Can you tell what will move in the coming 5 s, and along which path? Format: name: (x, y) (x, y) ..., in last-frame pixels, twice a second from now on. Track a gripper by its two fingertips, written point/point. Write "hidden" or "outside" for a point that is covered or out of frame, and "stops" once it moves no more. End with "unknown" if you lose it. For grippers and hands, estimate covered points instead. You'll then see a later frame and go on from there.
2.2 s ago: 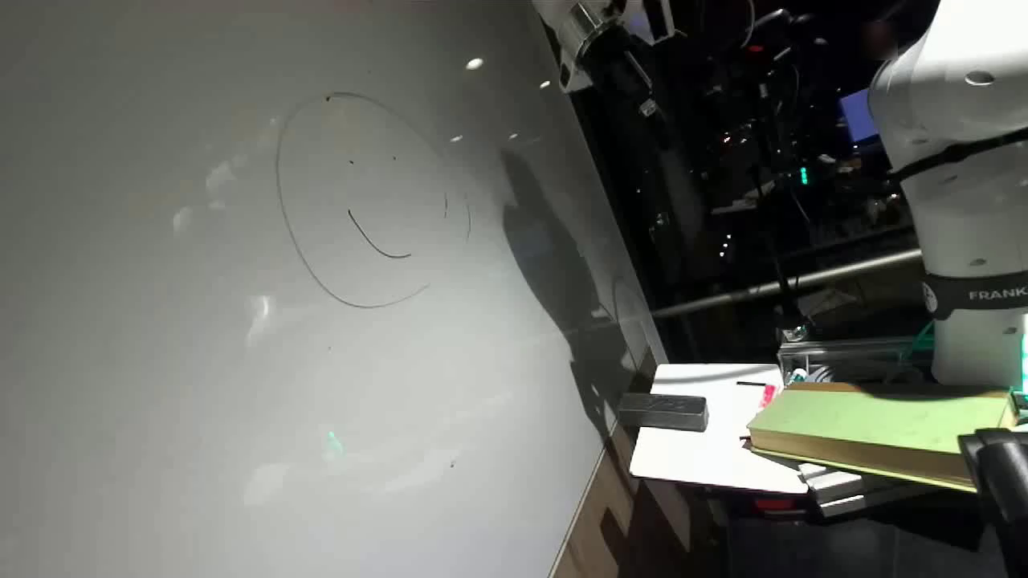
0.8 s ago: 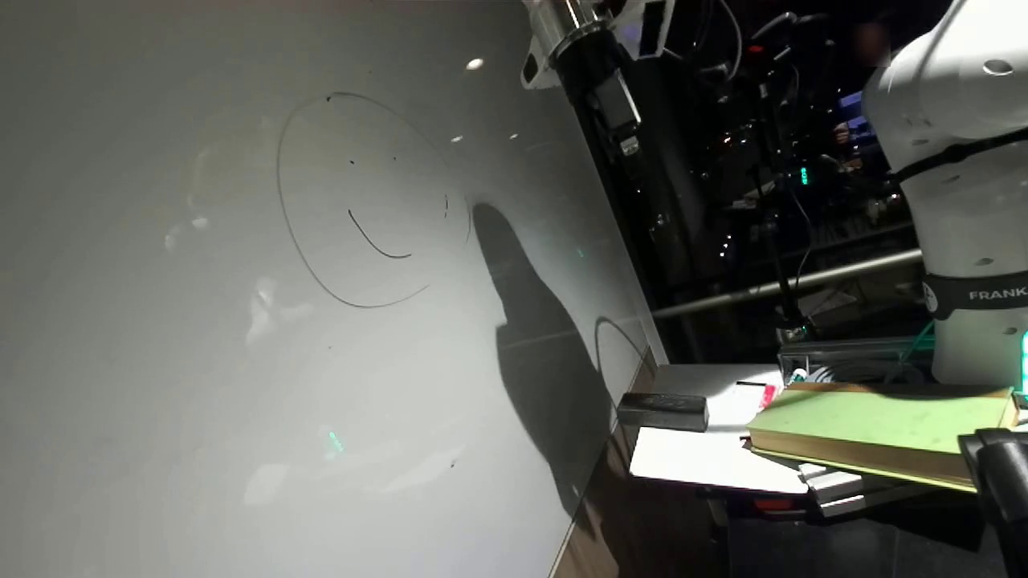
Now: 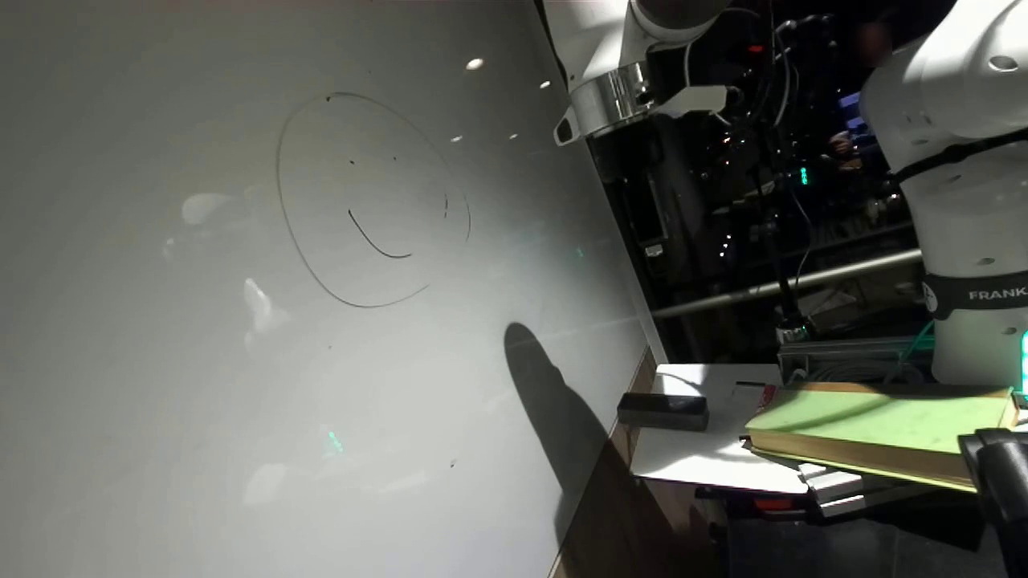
black whiteboard eraser: (662, 411) (662, 411) (662, 411) (662, 411) (662, 411) (662, 411) (661, 411) (658, 411) (655, 411) (606, 368) (542, 311)
gripper: (656, 253)/(661, 272) (658, 290)/(662, 314) (650, 330)/(652, 359) (655, 352)/(654, 382) (668, 369)/(668, 401) (663, 376)/(662, 409) (663, 383)/(661, 417) (667, 392)/(666, 420) (666, 398)/(665, 419) (613, 366)/(607, 383) (539, 296)/(528, 308)

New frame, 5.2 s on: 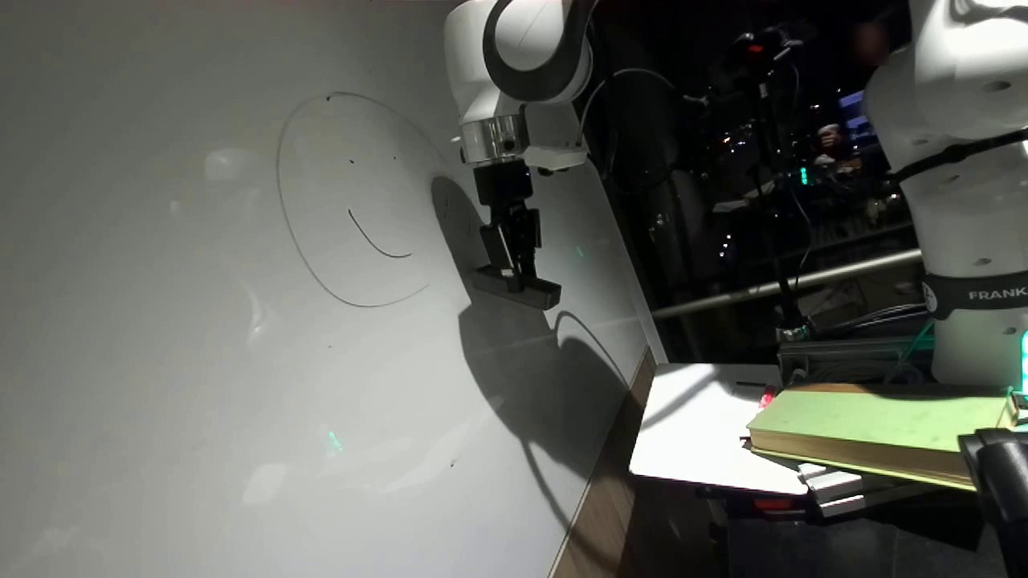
black whiteboard eraser: (516, 287) (513, 252) (476, 227) (468, 211) (466, 199) (460, 202) (447, 211) (455, 208) (467, 204) (469, 194) (429, 161)
gripper: (529, 279)/(516, 290) (528, 247)/(514, 255) (491, 222)/(474, 227) (483, 211)/(467, 216) (481, 197)/(464, 203) (477, 200)/(460, 206) (462, 211)/(445, 217) (474, 214)/(459, 222) (496, 210)/(482, 218) (489, 196)/(474, 204) (457, 155)/(441, 160)

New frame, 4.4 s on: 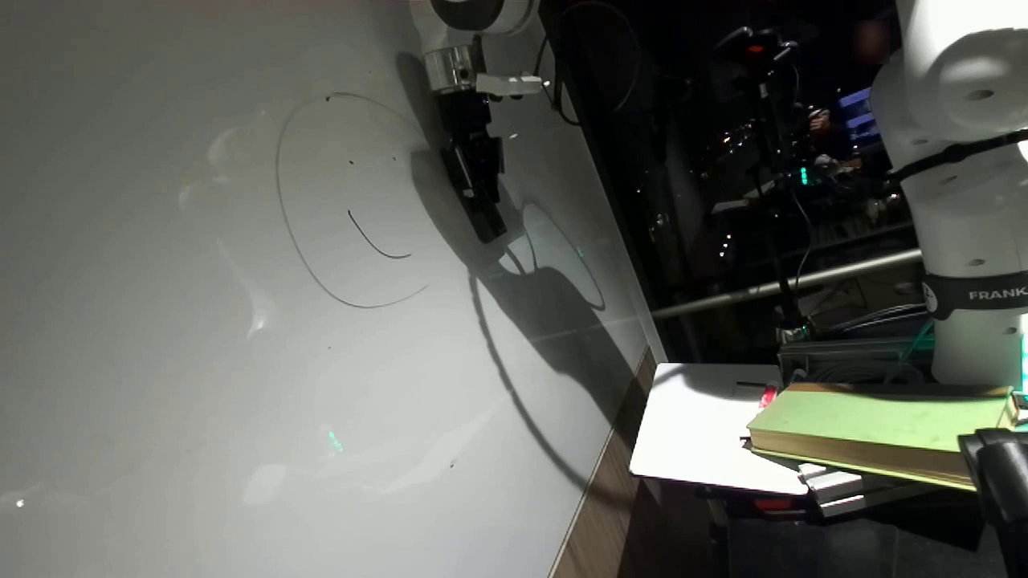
black whiteboard eraser: (477, 201) (437, 168) (396, 134) (344, 115) (268, 122) (259, 157) (304, 150) (359, 129) (389, 135) (416, 163) (412, 213)
gripper: (493, 203)/(478, 211) (464, 162)/(448, 167) (424, 131)/(404, 134) (381, 113)/(358, 114) (288, 119)/(254, 118) (281, 158)/(247, 162) (325, 149)/(297, 153) (386, 120)/(365, 123) (405, 120)/(385, 123) (433, 160)/(416, 167) (431, 206)/(416, 216)

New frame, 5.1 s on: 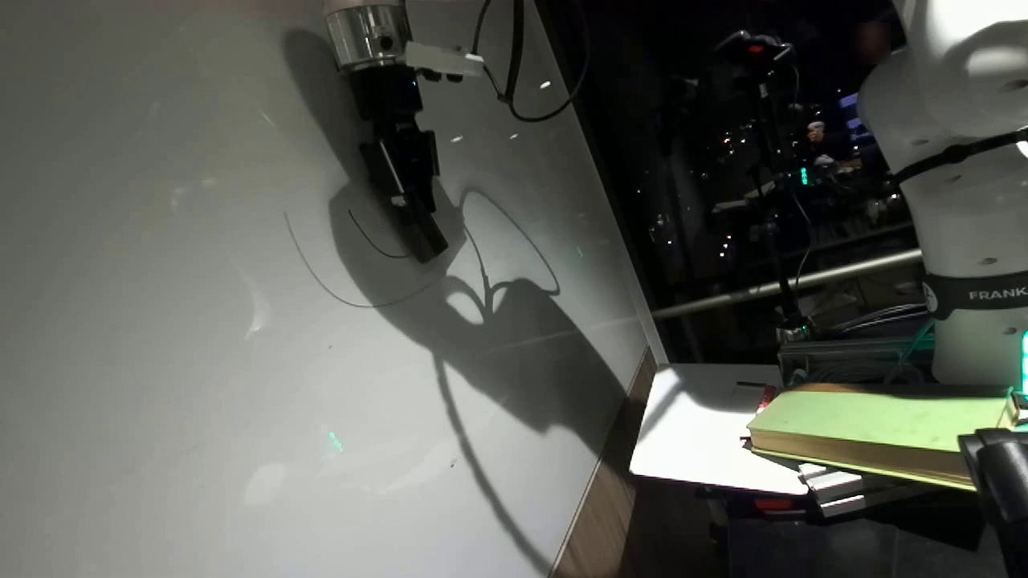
black whiteboard eraser: (411, 220) (386, 256) (368, 282) (345, 279) (351, 268) (384, 252) (406, 247) (414, 257) (422, 267) (421, 275) (391, 271)
gripper: (428, 212)/(413, 222) (398, 248)/(379, 262) (385, 268)/(367, 285) (354, 263)/(334, 282) (355, 262)/(334, 281) (393, 244)/(375, 261) (426, 224)/(410, 240) (420, 224)/(403, 240) (437, 253)/(421, 270) (442, 266)/(427, 283) (414, 260)/(397, 277)

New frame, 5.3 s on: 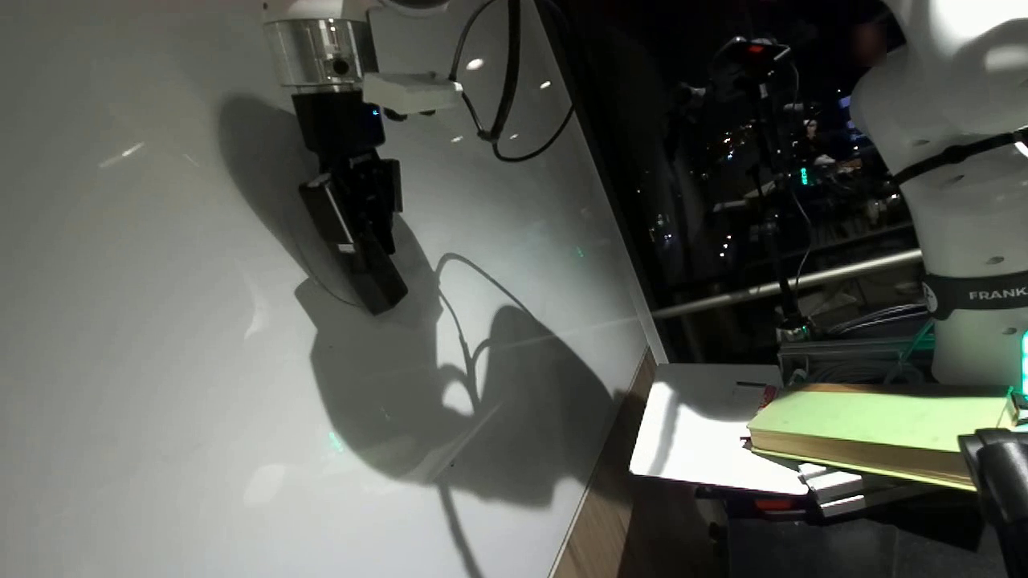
black whiteboard eraser: (368, 265) (295, 238) (291, 216) (291, 212) (321, 244) (351, 276) (391, 291) (425, 275) (416, 265) (376, 257) (344, 259)
gripper: (384, 253)/(363, 270) (319, 228)/(289, 243) (315, 206)/(283, 219) (315, 202)/(283, 216) (330, 244)/(302, 262) (366, 278)/(344, 300) (409, 279)/(391, 300) (450, 259)/(435, 277) (436, 253)/(420, 270) (396, 244)/(375, 260) (354, 260)/(326, 277)

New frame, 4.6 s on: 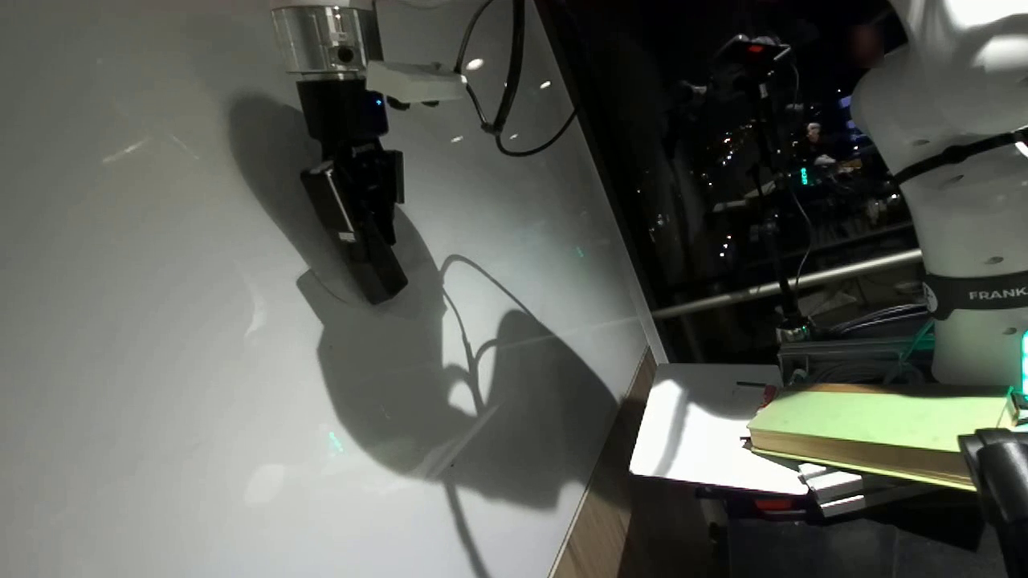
black whiteboard eraser: (368, 255) (338, 259) (308, 263) (281, 209) (266, 177) (288, 212) (340, 257) (395, 279) (441, 287) (479, 290) (563, 300)
gripper: (386, 244)/(364, 260) (348, 263)/(319, 281) (333, 253)/(303, 270) (305, 196)/(271, 209) (289, 164)/(251, 173) (311, 206)/(278, 220) (360, 244)/(335, 262) (416, 270)/(398, 290) (452, 269)/(438, 288) (477, 275)/(464, 293) (574, 278)/(569, 294)

